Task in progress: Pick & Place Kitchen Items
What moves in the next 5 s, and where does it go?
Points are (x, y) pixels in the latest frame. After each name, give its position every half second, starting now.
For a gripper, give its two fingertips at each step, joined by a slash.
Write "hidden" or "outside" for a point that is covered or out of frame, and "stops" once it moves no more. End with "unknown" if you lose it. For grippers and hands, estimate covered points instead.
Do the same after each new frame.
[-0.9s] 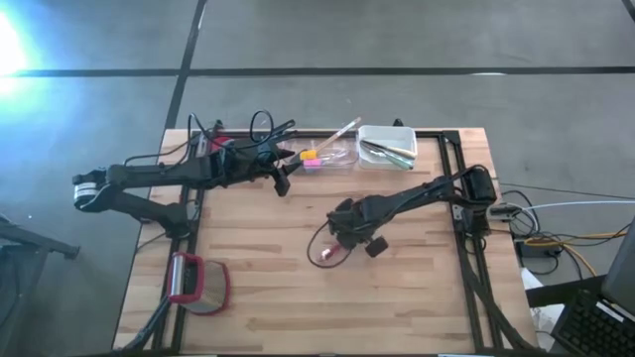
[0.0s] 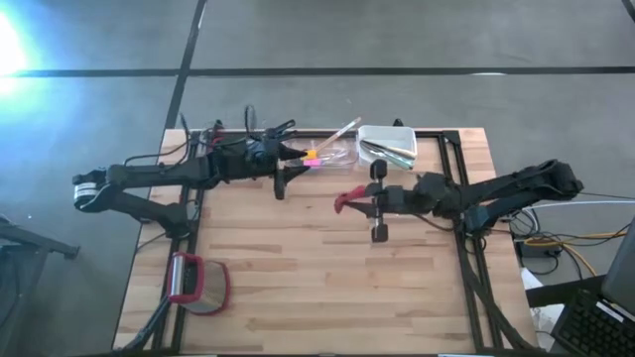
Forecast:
red kitchen utensil: (348, 197) (337, 186) (332, 182) (331, 181) (300, 158) (270, 146) (253, 145) (248, 148) stops
robot's left gripper: (306, 154)/(309, 165) (323, 162)/(322, 175) (341, 173)/(339, 188) (338, 173)/(337, 178) (314, 159)/(315, 164) (274, 135)/(275, 139) (260, 137)/(261, 140) (253, 140)/(254, 143) (251, 134)/(256, 146) (272, 133)/(277, 147) (261, 173)/(263, 192)
robot's right gripper: (341, 201)/(341, 198) (329, 189)/(329, 187) (326, 186)/(326, 184) (326, 187)/(326, 185) (338, 195)/(338, 182) (342, 203)/(343, 189) (342, 205)/(343, 191) (342, 202)/(342, 189) (342, 202)/(342, 189) (342, 201)/(342, 189) (378, 206)/(377, 206)

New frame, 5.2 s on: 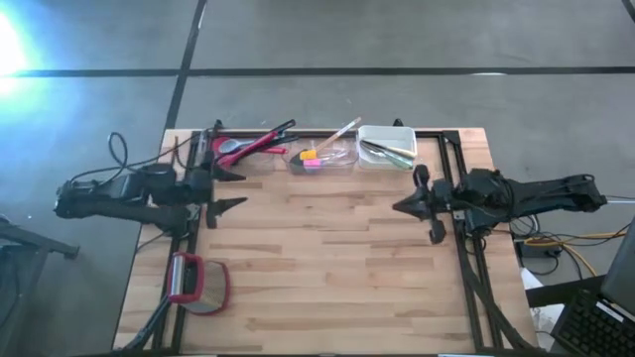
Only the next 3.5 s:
robot's left gripper: (249, 178)/(250, 197) (245, 188)/(247, 205) (251, 192)/(255, 208) (252, 197)/(256, 211) stops

